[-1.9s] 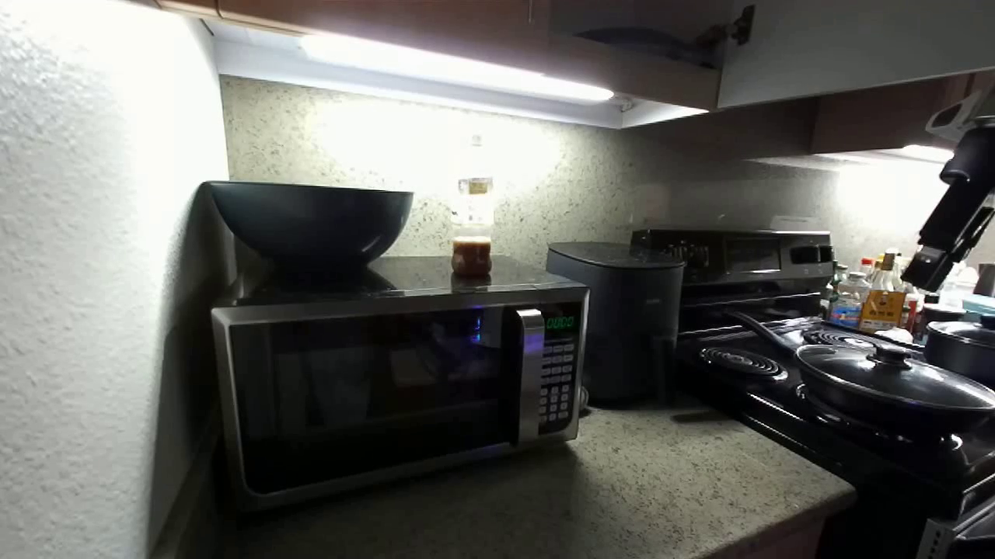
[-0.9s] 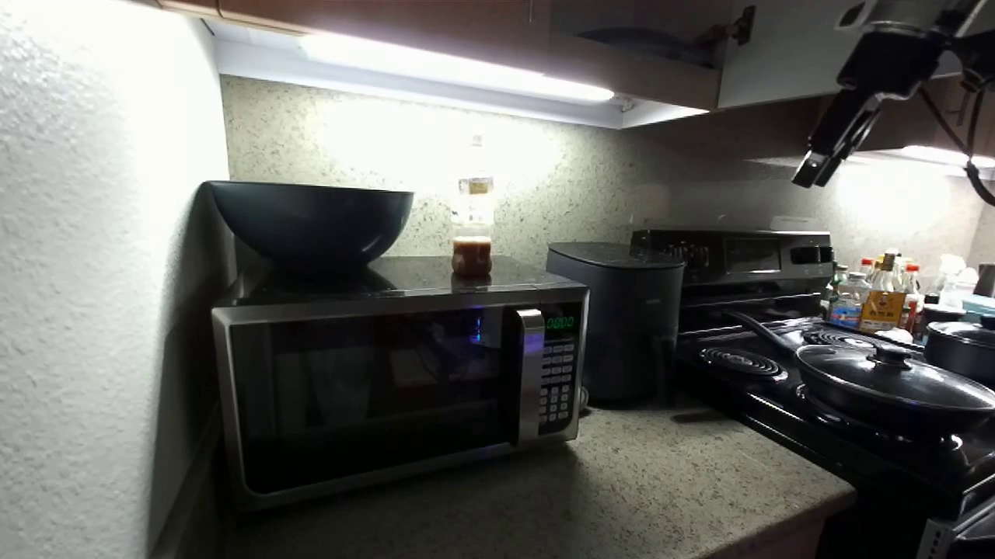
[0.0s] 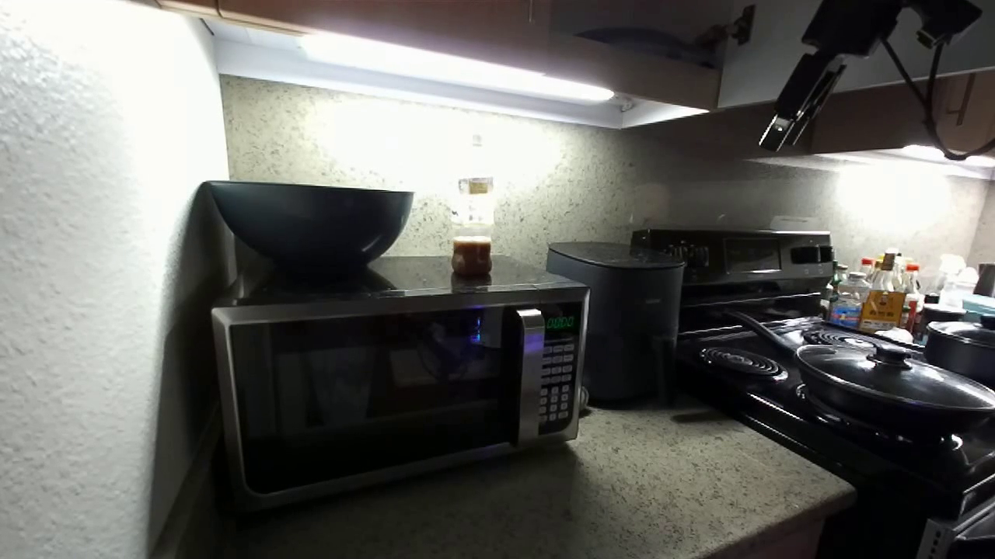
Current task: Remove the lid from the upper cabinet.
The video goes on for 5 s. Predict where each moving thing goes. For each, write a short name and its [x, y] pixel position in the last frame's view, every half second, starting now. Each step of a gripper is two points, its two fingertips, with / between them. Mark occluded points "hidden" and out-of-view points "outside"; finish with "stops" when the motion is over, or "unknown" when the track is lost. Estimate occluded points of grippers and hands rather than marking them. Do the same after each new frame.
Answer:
robot gripper: [766, 148]/[790, 144] [767, 49]/[790, 39] outside outside outside outside [713, 6]/[736, 18] [727, 12]/[742, 32] [736, 31]/[750, 31] [730, 45]/[745, 37] [715, 54]/[729, 57]

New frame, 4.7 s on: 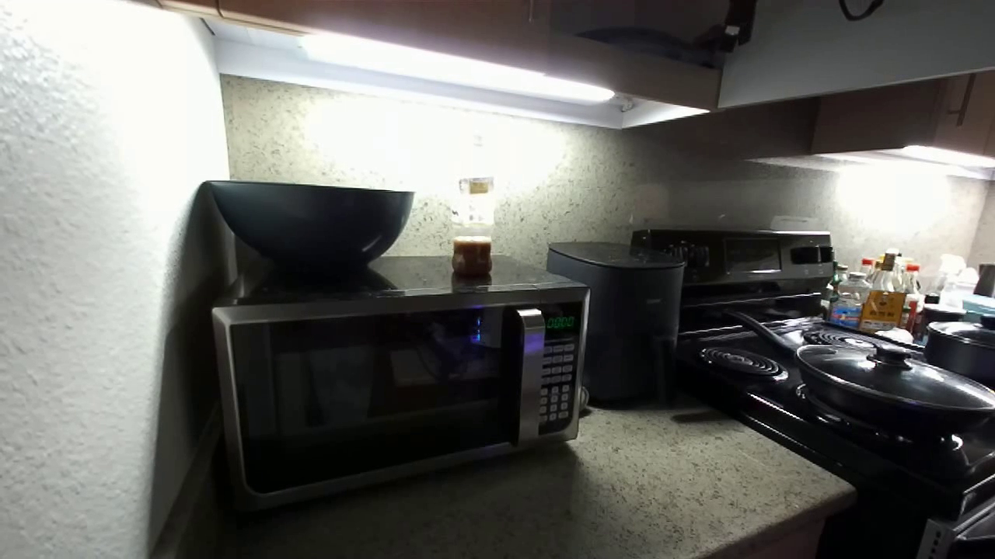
glass lid with black rim: [645, 47] [645, 47] [645, 47] [645, 47] [645, 47] [645, 46] [645, 37] [658, 22] [666, 12] stops
robot gripper: [726, 48]/[742, 40] [710, 55]/[725, 63] [701, 42]/[726, 47] [694, 37]/[720, 47] [663, 35]/[683, 50] [656, 37]/[666, 48] [672, 14]/[682, 20] outside outside outside outside

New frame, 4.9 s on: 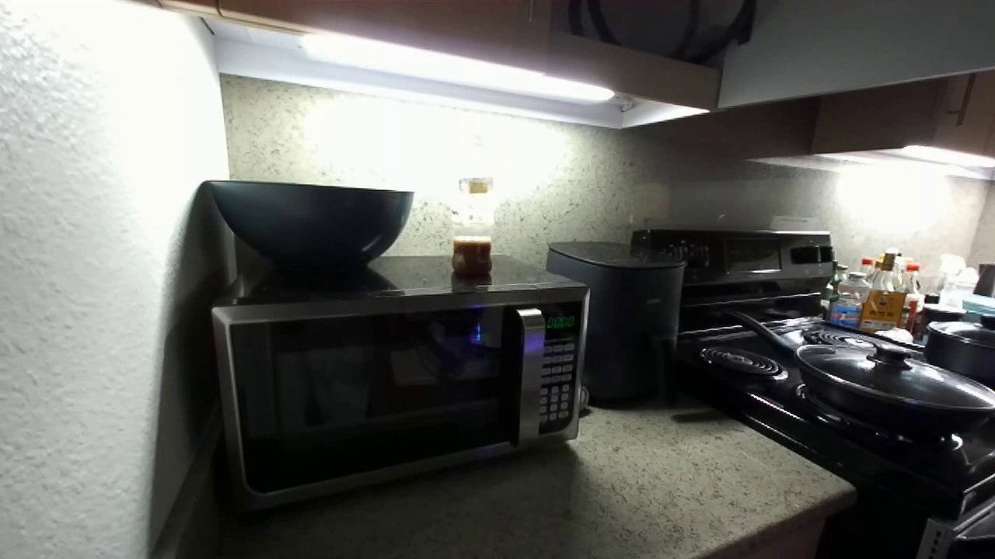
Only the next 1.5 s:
glass lid with black rim: [662, 6] [673, 4] [683, 2] [690, 0]

